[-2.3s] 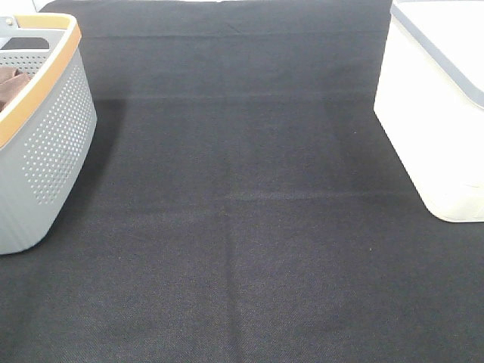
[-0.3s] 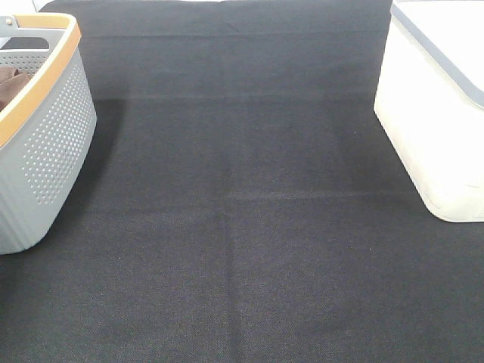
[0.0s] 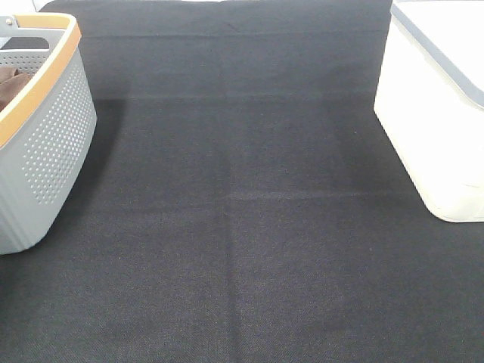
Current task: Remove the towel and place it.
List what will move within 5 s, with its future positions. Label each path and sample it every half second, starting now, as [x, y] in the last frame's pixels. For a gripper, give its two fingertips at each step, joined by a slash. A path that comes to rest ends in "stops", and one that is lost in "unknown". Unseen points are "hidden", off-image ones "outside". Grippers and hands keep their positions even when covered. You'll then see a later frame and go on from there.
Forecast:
brown towel: [11, 86] [11, 86] [11, 86] [9, 78] [8, 70] [18, 45] [62, 32] [184, 63] [271, 72] [269, 82] [264, 73]
right gripper: outside outside outside outside outside outside [448, 87]/[460, 70] [297, 57]/[322, 31] [214, 95]/[253, 47] [209, 85]/[246, 43] [202, 96]/[236, 56]

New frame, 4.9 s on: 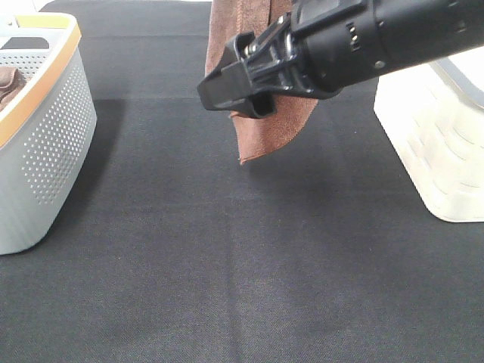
brown towel: [263, 73] [268, 75] [264, 75] [260, 77] [242, 90] [217, 104] [231, 97] [244, 68] [246, 55] [242, 76] [236, 108]
left gripper: outside outside outside outside outside outside outside outside outside [141, 64]/[145, 65] [135, 98]/[140, 98]
right gripper: [202, 97]/[236, 57] [202, 89]/[236, 55] [204, 83]/[236, 57] [219, 89]/[244, 73] [228, 117]/[242, 112] [261, 127]/[267, 131] [333, 52]/[341, 54] outside [327, 2]/[333, 2] [298, 34]/[302, 36] [275, 92]/[278, 95]

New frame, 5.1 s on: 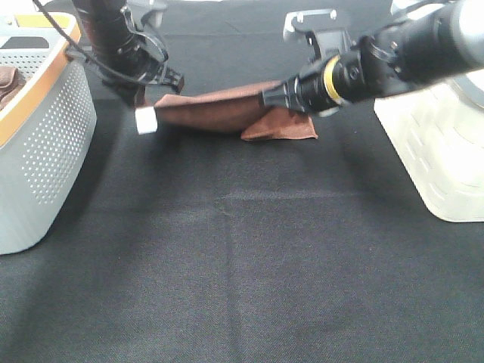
brown towel: [236, 113] [229, 141] [216, 167] [229, 159] [242, 151] [235, 151] [221, 161] [231, 165] [253, 161] [255, 170] [244, 174]
left gripper: [134, 106]/[138, 107] [129, 163]/[134, 163] [115, 214]/[120, 214] [123, 196]/[129, 195] [131, 178]/[137, 176] [114, 174]/[120, 172] [103, 173]/[109, 173] [115, 173]/[121, 172] [132, 170]/[138, 168] [132, 168]/[138, 166] [109, 170]/[115, 169]
right gripper: [275, 100]/[278, 104] [278, 150]/[281, 154] [277, 194]/[280, 199] [299, 173]/[302, 178] [322, 152]/[325, 156] [317, 148]/[320, 154] [291, 168]/[294, 173] [308, 164]/[311, 169] [349, 153]/[353, 157] [361, 187]/[366, 190] [338, 192]/[344, 195]

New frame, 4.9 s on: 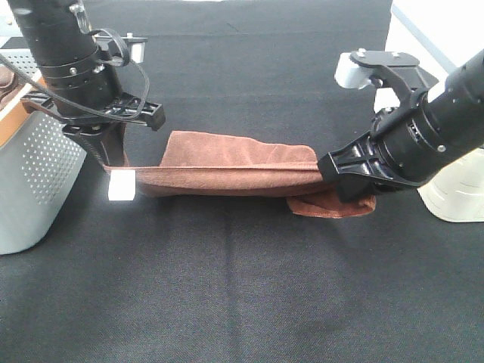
brown towel: [244, 172] [246, 173] [242, 83] [247, 67] [248, 88] [248, 134] [248, 166] [237, 198] [231, 205] stops
left gripper: [110, 170]/[117, 169] [107, 160]/[113, 159] [141, 19]/[145, 19] [151, 20]/[155, 20] [149, 69]/[153, 70] [134, 155]/[140, 155] [124, 205]/[130, 205] [99, 230]/[110, 231] [85, 215]/[141, 230] [5, 88]/[82, 97] outside
right gripper: [340, 196]/[346, 199] [333, 173]/[338, 176] [307, 20]/[312, 23] [317, 27]/[322, 30] [319, 76]/[324, 78] [332, 148]/[337, 150] [344, 196]/[350, 198] [351, 227]/[389, 224] [337, 210]/[388, 214] [361, 121]/[416, 125] outside

